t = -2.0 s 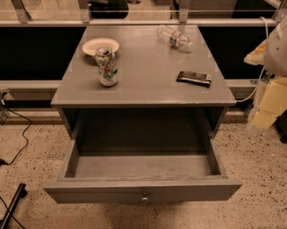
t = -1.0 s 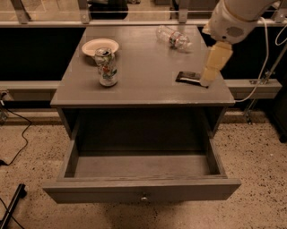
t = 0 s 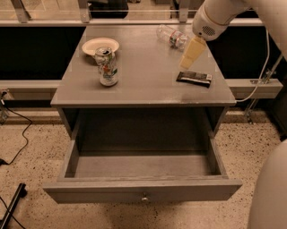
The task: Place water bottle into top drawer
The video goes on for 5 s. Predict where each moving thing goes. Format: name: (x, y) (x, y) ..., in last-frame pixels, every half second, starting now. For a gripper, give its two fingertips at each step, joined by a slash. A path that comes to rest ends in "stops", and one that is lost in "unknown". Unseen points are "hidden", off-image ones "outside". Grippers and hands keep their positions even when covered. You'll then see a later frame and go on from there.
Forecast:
robot gripper: (182, 71)/(188, 23) (182, 67)/(190, 23) (182, 56)/(194, 19) (179, 48)/(192, 20) (175, 44)/(189, 22) (172, 47)/(185, 26) (170, 49)/(182, 30) (167, 50)/(180, 31) (167, 51)/(179, 32) stops

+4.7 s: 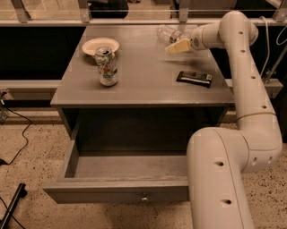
robot gripper: (165, 51)/(178, 33) (166, 52)/(178, 34) (166, 53)/(178, 35) (167, 53)/(177, 37) (170, 51)/(176, 42) (170, 51)/(176, 43) (170, 51)/(175, 44) (169, 50)/(176, 39) (167, 48)/(178, 31) (166, 44)/(176, 27) (164, 39)/(174, 24)

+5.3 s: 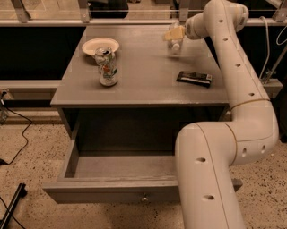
robot gripper: (162, 38)/(172, 22) (160, 38)/(170, 23) (158, 41)/(170, 25) (163, 43)/(172, 30) (169, 45)/(175, 36) (169, 46)/(176, 37) (170, 47)/(177, 38) (171, 50)/(178, 40) (179, 51)/(185, 41) (187, 53)/(192, 42) (189, 54)/(194, 43)

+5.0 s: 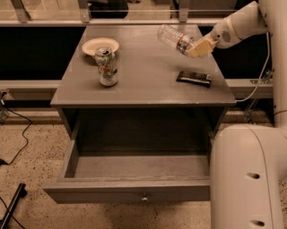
clear plastic water bottle: (178, 41) (172, 41) (172, 38) (181, 46) (179, 61) (174, 83) (164, 114) (158, 135) (155, 139) (152, 144) (151, 151)
robot gripper: (189, 54)/(194, 43) (185, 55)/(190, 42) (190, 54)/(194, 34) (200, 63)/(203, 43) (197, 76)/(200, 57) (192, 97)/(194, 77) (183, 128)/(183, 106) (178, 146)/(176, 126) (174, 150)/(173, 130) (171, 154)/(170, 136) (170, 161)/(168, 143)

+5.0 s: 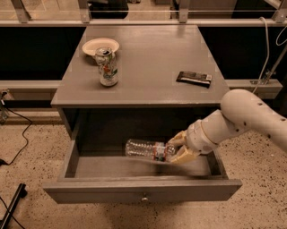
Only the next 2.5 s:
clear plastic water bottle: (151, 151) (150, 152) (148, 155) (147, 158) (147, 161) (146, 163)
robot gripper: (170, 161)/(168, 143) (166, 162)/(165, 145) (165, 165)/(164, 148) (166, 169)/(163, 147) (170, 174)/(164, 137) (180, 176)/(174, 131)

